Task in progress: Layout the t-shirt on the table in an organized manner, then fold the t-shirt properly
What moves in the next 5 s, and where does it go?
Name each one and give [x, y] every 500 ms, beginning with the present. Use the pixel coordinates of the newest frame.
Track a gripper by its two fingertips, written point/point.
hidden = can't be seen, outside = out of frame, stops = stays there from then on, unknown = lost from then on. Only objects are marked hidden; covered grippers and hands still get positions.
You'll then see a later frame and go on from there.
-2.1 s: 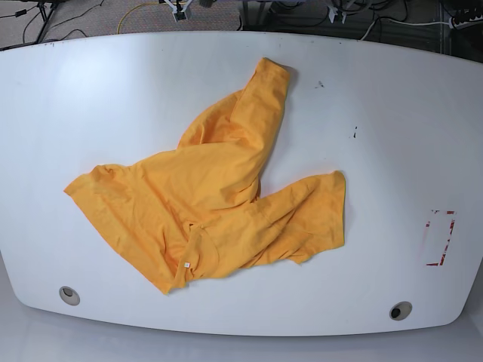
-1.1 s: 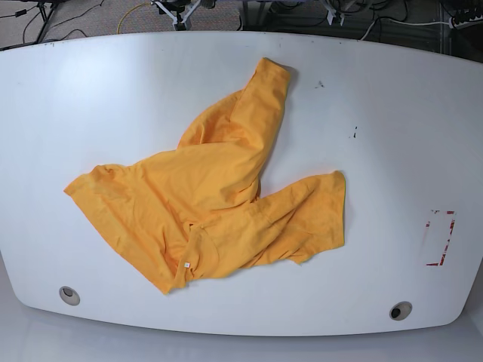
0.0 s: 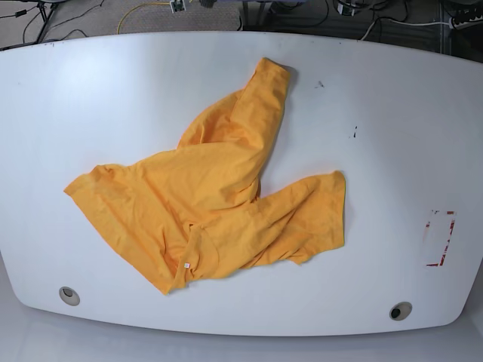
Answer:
robot's left gripper: outside outside outside outside [406, 11]/[373, 4] [412, 39]/[377, 31] [412, 79]/[376, 73] [411, 92]/[375, 88] [413, 112]/[378, 109] stops
robot's right gripper: outside/[184, 0] outside outside outside outside/[152, 3] [183, 37]/[146, 45] [181, 93]/[144, 101] [175, 153]/[138, 161] [178, 202]/[142, 207] [205, 231]/[172, 233] [220, 238]/[191, 236]

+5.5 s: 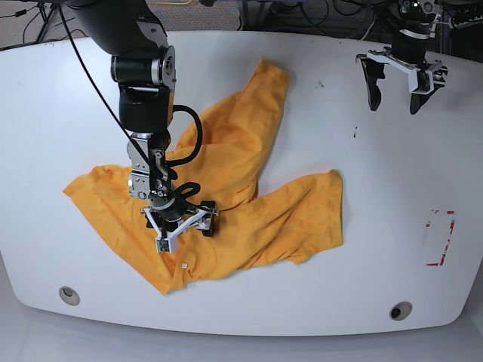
orange t-shirt: [213, 198] [212, 198] [212, 198] [212, 198] [212, 198] [212, 198] [212, 198] [212, 198] [210, 199] [208, 204] [209, 208]
robot's left gripper: [413, 113]/[378, 110] [412, 113]/[377, 110] [412, 112]/[377, 109] [411, 112]/[377, 109] [412, 116]/[377, 113] [412, 116]/[377, 113] [412, 116]/[377, 113] [397, 120]/[362, 113] [365, 142]/[331, 133] [306, 150]/[276, 132] [292, 136]/[260, 114]
robot's right gripper: [209, 235]/[181, 232] [209, 234]/[185, 232] [201, 232]/[198, 232] [201, 235]/[188, 234] [203, 238]/[186, 236] [208, 236]/[191, 235] [202, 240]/[198, 239] [195, 251]/[194, 251] [212, 294]/[210, 294] [222, 326]/[220, 326] [221, 340]/[219, 341]

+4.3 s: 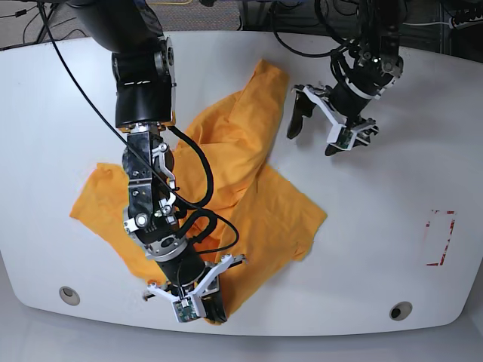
orange t-shirt: [208, 202] [209, 206] [210, 210] [211, 215] [212, 219] [217, 217] [230, 220] [262, 245] [304, 289] [326, 322] [319, 309]
robot's left gripper: [328, 154]/[296, 139] [294, 143]/[263, 122] [277, 123]/[247, 99] [281, 114]/[254, 91] [271, 113]/[255, 99] [285, 114]/[284, 113] [344, 158]/[343, 157] [403, 217]/[402, 216] [481, 269]/[481, 269] outside outside
robot's right gripper: [216, 317]/[214, 318] [222, 331]/[220, 332] [218, 343]/[216, 344] [216, 353]/[214, 353] [211, 360]/[209, 360] outside outside outside outside outside outside

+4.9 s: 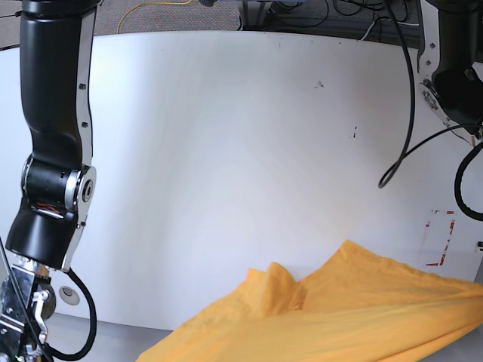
orange t-shirt: [326, 318] [291, 270] [287, 231] [284, 193] [281, 180] [299, 166] [297, 155] [298, 153] stops
robot's left gripper: outside [480, 241]/[478, 240] [441, 184]/[440, 183] [431, 139]/[430, 138] [426, 120]/[424, 119] [443, 108]/[442, 107] [447, 106]/[446, 106] [456, 106]/[431, 93] [459, 115]/[433, 102] [449, 140]/[423, 126] [462, 196]/[434, 185]
robot's right gripper: outside [83, 339]/[81, 339] [103, 264]/[102, 264] [123, 194]/[121, 194] [109, 171]/[107, 171] [110, 148]/[108, 148] [109, 138]/[108, 138] [111, 138]/[109, 138] [111, 140]/[110, 140] [112, 143]/[110, 143] [111, 147]/[109, 148]

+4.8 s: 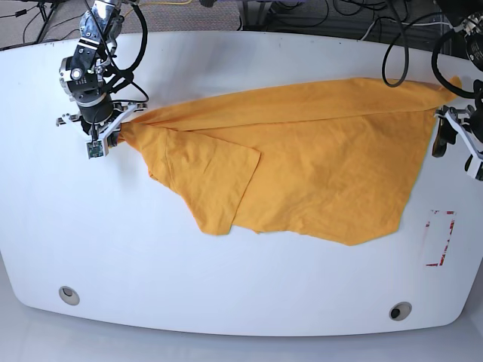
orange t-shirt: [300, 152] [300, 152] [300, 152] [300, 152] [300, 152] [303, 156] [306, 160] [309, 189] [294, 281] [279, 321] [280, 307]
robot's left gripper: [463, 172]/[435, 159] [456, 221]/[430, 215] [427, 221]/[404, 219] [409, 216]/[388, 218] [380, 222]/[359, 222] [376, 219]/[375, 219] [397, 225]/[396, 225] [440, 253]/[439, 253] outside outside outside
robot's right gripper: [111, 146]/[110, 146] [117, 145]/[115, 145] [117, 146]/[115, 146] [117, 146]/[116, 146] [117, 146]/[116, 146] [117, 148]/[115, 149] [107, 169]/[105, 169] [88, 222]/[86, 222] [44, 317]/[42, 317] outside [29, 360]/[27, 360]

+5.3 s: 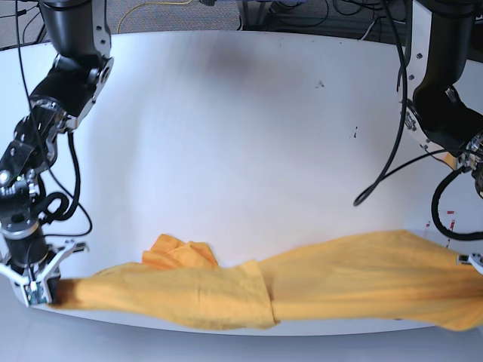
orange t-shirt: [287, 287] [263, 204] [269, 181] [274, 161] [275, 150] [276, 147] stops
robot's left gripper: outside [463, 197]/[462, 196] [447, 137]/[446, 137] [443, 110]/[442, 109] [441, 97]/[440, 97] [454, 101]/[428, 88] [454, 118]/[426, 104] [473, 180]/[443, 170] [475, 213]/[446, 209] [466, 217]/[438, 214] [469, 218]/[441, 214]
robot's right gripper: [43, 302]/[41, 303] [82, 187]/[80, 187] [98, 134]/[97, 135] [102, 110]/[100, 110] [103, 96]/[102, 97] [113, 92]/[92, 98] [123, 114]/[85, 122] [125, 169]/[88, 173] [139, 203]/[105, 203] [153, 207]/[123, 206] [157, 206]/[127, 204]

